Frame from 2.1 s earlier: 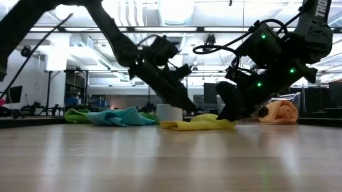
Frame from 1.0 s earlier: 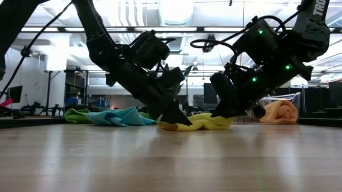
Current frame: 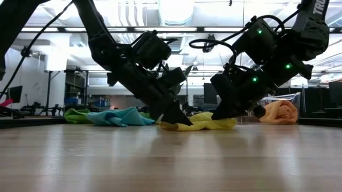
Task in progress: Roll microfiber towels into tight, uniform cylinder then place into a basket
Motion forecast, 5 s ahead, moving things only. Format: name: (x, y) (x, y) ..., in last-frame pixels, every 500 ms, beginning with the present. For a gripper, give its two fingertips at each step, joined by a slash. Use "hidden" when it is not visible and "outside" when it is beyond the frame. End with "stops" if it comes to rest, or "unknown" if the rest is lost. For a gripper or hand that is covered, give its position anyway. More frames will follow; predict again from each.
robot's left gripper: (189, 135)/(189, 135) (190, 136)/(190, 136) (192, 134)/(192, 134) (193, 121)/(193, 121) (198, 115)/(198, 115) (197, 122)/(197, 122) (194, 115)/(194, 115) (183, 111)/(183, 111) (172, 128)/(172, 128) stops
robot's right gripper: (213, 119)/(213, 119) (209, 115)/(209, 115) (209, 115)/(209, 115) (212, 119)/(212, 119) (211, 119)/(211, 119) (212, 119)/(212, 120) (212, 120)/(212, 120) (212, 120)/(212, 120) (213, 122)/(213, 122) (211, 119)/(211, 119) (207, 112)/(207, 112)

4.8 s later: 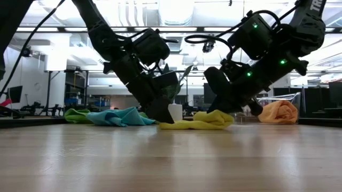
robot's left gripper: (174, 129)/(174, 129) (173, 129)/(173, 129) (175, 128)/(175, 128) (175, 127)/(175, 127) (175, 127)/(175, 127) (175, 127)/(175, 127) (175, 127)/(175, 127) (175, 127)/(175, 127) (175, 127)/(175, 127) (177, 127)/(177, 127) (177, 122)/(177, 122)
robot's right gripper: (208, 114)/(208, 114) (205, 112)/(205, 112) (207, 113)/(207, 113) (205, 105)/(205, 105) (206, 96)/(206, 96) (200, 97)/(205, 97) (197, 107)/(205, 103) (203, 109)/(211, 105) (206, 108)/(209, 107) (199, 114)/(199, 114) (198, 119)/(198, 119)

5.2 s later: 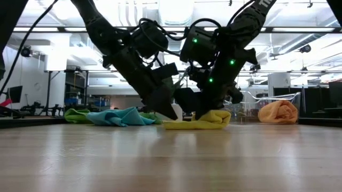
robot's left gripper: (177, 119)/(177, 119) (165, 116)/(165, 116) (165, 112)/(165, 112) (204, 105)/(204, 105) (203, 107)/(203, 107) (196, 118)/(196, 118) (201, 101)/(201, 101) (203, 109)/(203, 109) (201, 122)/(201, 122) (199, 123)/(199, 123) (198, 124)/(198, 124)
robot's right gripper: (198, 119)/(198, 119) (191, 116)/(199, 114) (203, 95)/(211, 92) (238, 97)/(239, 97) (233, 100)/(233, 100) (220, 101)/(220, 101) (223, 94)/(223, 94) (224, 94)/(224, 94) (224, 95)/(224, 95) (215, 112)/(215, 112) (208, 115)/(208, 115)

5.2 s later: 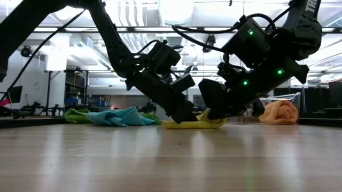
yellow microfiber towel: (197, 121) (197, 122) (198, 121) (199, 120) (199, 121) (197, 119) (197, 120) (192, 121) (189, 121) (196, 121) (197, 121)
robot's left gripper: (198, 124)/(198, 124) (198, 124)/(198, 124) (197, 125)/(197, 125) (197, 125)/(197, 125) (197, 125)/(197, 125) (197, 119)/(197, 119) (209, 114)/(209, 114) (200, 130)/(200, 130) (191, 150)/(191, 150) (196, 153)/(196, 153) (197, 152)/(197, 152)
robot's right gripper: (209, 118)/(209, 118) (222, 126)/(222, 126) (232, 109)/(233, 109) (212, 103)/(212, 103) (211, 113)/(211, 113) (210, 124)/(210, 124) (210, 123)/(210, 123) (212, 111)/(212, 111) (216, 90)/(218, 92) (215, 114)/(225, 122) (208, 110)/(219, 120)

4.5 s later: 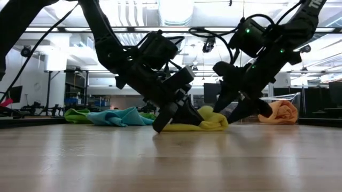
yellow microfiber towel: (196, 121) (197, 121) (198, 121) (229, 120) (255, 118) (260, 117) (258, 117) (257, 117) (255, 116) (251, 117) (241, 117)
robot's left gripper: (196, 153)/(196, 153) (197, 152)/(197, 152) (198, 152)/(198, 152) (207, 123)/(207, 123) (229, 125)/(229, 125) (225, 115)/(225, 115) (225, 124)/(225, 124) (221, 134)/(221, 134) (221, 136)/(221, 136) (221, 136)/(221, 136) (215, 119)/(215, 119)
robot's right gripper: (215, 114)/(225, 122) (208, 110)/(219, 120) (211, 119)/(218, 124) (239, 121)/(239, 121) (273, 108)/(274, 108) (274, 111)/(274, 111) (272, 110)/(272, 110) (268, 108)/(268, 108) (268, 108)/(268, 108) (263, 107)/(263, 107) (248, 109)/(248, 109)

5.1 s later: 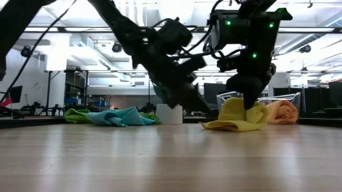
yellow microfiber towel: (238, 116) (228, 117) (216, 119) (194, 119) (202, 114) (221, 113) (223, 114) (218, 114) stops
robot's left gripper: (211, 112)/(211, 112) (182, 84)/(182, 84) (187, 90)/(187, 90) (188, 94)/(188, 94) (179, 98)/(179, 98) (188, 116)/(188, 116) (210, 125)/(210, 125) (211, 127)/(211, 127) (188, 126)/(188, 126) (200, 100)/(200, 100) (208, 117)/(208, 117)
robot's right gripper: (248, 108)/(248, 108) (238, 108)/(238, 108) (229, 115)/(229, 115) (207, 118)/(207, 118) (218, 102)/(218, 102) (231, 102)/(231, 102) (239, 110)/(239, 110) (226, 108)/(226, 108) stops

